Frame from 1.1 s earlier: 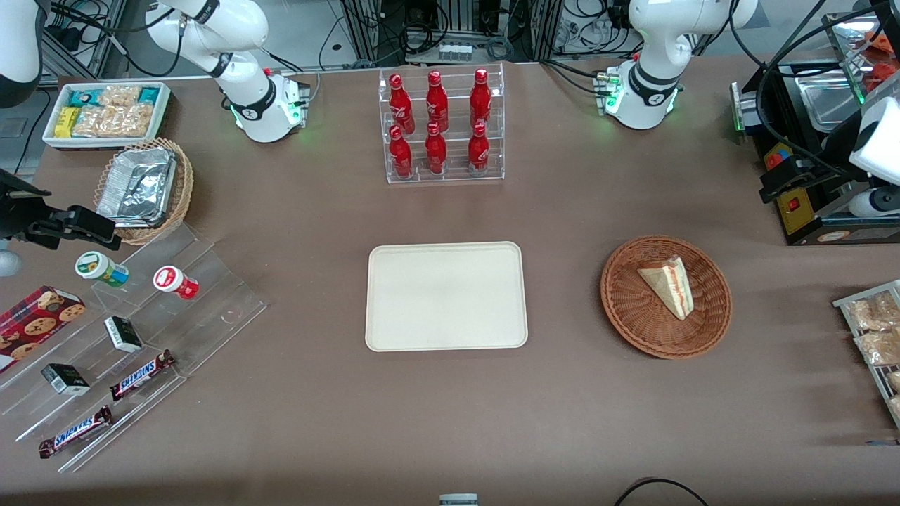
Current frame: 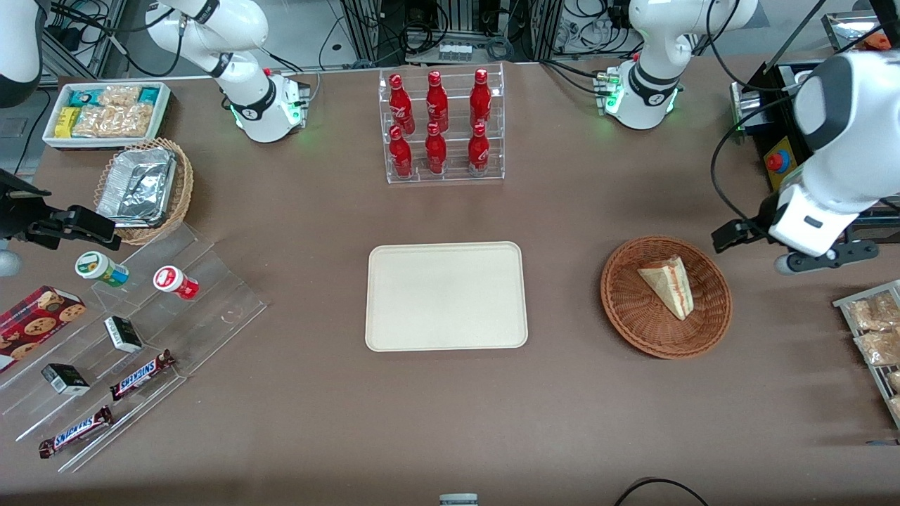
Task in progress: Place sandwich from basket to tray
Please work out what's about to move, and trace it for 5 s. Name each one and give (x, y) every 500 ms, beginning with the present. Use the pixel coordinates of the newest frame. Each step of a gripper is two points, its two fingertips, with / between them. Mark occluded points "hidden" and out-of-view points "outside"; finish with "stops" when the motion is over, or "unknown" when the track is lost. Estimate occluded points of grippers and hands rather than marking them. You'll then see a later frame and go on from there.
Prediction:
triangular wrapped sandwich: (669, 285) (669, 285) (669, 285) (669, 285) (669, 285) (669, 286) (667, 285) (614, 285) (526, 292) (480, 303) (471, 302)
gripper: (719, 248)/(766, 238) (698, 261)/(737, 243) (682, 274)/(715, 254) (665, 281)/(697, 261) (656, 285)/(686, 265) (662, 280)/(673, 272) (669, 277)/(677, 272) (614, 264)/(621, 262) (521, 268)/(528, 267) (479, 284)/(485, 285) (473, 287)/(479, 288)

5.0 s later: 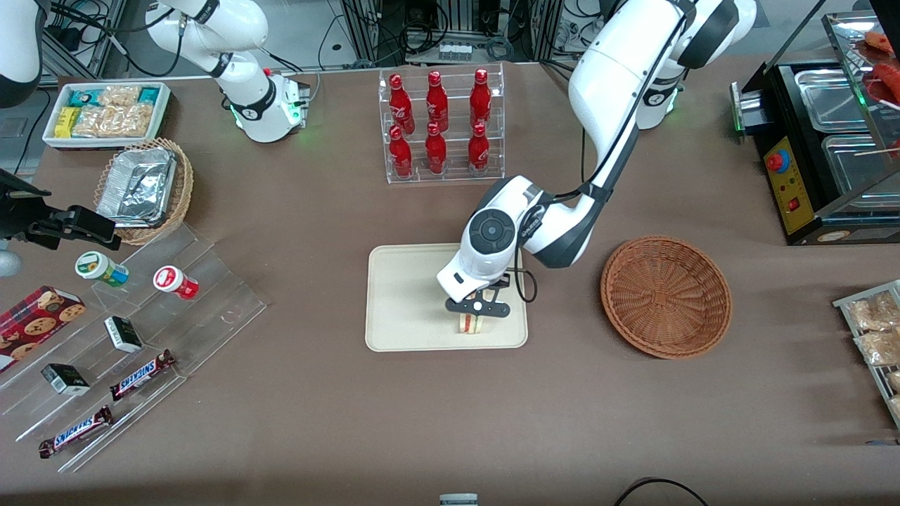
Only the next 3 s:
gripper: (473, 287)/(479, 288) (475, 288)/(481, 288) (463, 287)/(492, 290) (464, 298)/(504, 301) (515, 317)/(560, 316) (604, 317)/(652, 316) (673, 274)/(725, 270)

